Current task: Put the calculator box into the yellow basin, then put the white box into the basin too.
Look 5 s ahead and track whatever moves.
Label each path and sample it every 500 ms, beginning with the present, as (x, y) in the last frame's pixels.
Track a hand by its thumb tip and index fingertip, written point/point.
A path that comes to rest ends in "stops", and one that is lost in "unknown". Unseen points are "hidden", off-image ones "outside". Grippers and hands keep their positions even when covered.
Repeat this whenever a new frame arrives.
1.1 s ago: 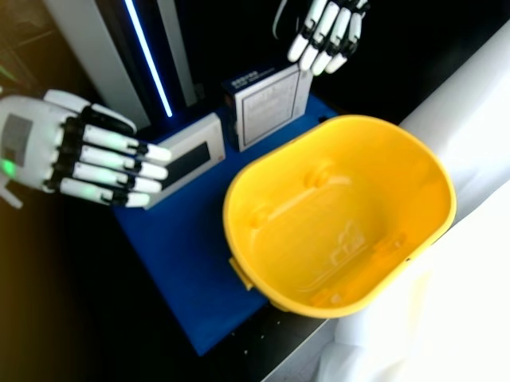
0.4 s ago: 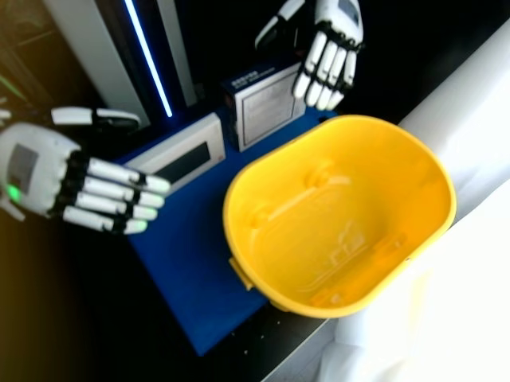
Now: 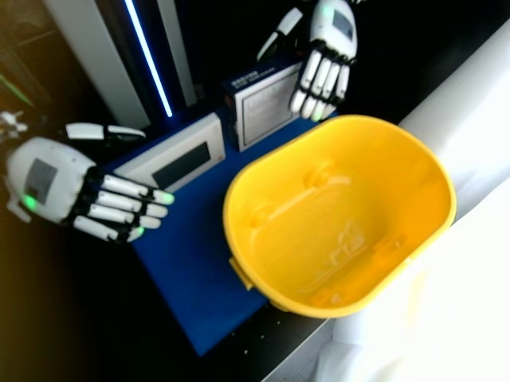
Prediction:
dark blue and white calculator box: (268, 103) (272, 103) (272, 90) (281, 39) (316, 24) (354, 65) (360, 166) (372, 197) (319, 222) stops
white box with dark rectangle: (172, 162) (168, 157) (172, 154) (173, 149) (175, 150) (176, 153) (178, 151) (188, 137) (195, 85) (190, 58) (186, 48)
left robot hand: (145, 136)/(174, 199) (137, 158)/(166, 183) (137, 152)/(169, 177) (139, 148)/(171, 172) (141, 150)/(172, 174) (144, 152)/(175, 176) (149, 152)/(178, 174) (155, 141)/(190, 162) (155, 97)/(195, 115) (143, 71)/(186, 89) (133, 59)/(179, 77)
right robot hand: (259, 60)/(294, 111) (270, 67)/(285, 114) (279, 55)/(287, 92) (293, 9)/(303, 38) (338, 0)/(352, 5) (380, 17)/(400, 38) (375, 99)/(394, 150) (373, 151)/(430, 198) (364, 150)/(465, 205) (403, 104)/(508, 142) (441, 64)/(508, 82)

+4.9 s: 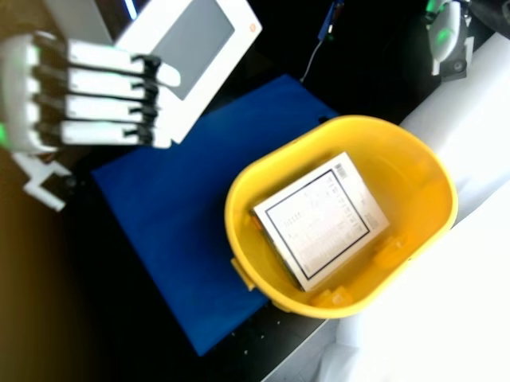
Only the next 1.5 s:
white box with dark rectangle: (185, 49) (190, 45) (249, 59) (318, 82)
left robot hand: (134, 60)/(180, 78) (127, 54)/(176, 75) (191, 67)/(243, 85) (261, 96)/(318, 118)
right robot hand: (439, 60)/(508, 80) (449, 80)/(508, 92) (453, 88)/(508, 98) (453, 89)/(508, 99)

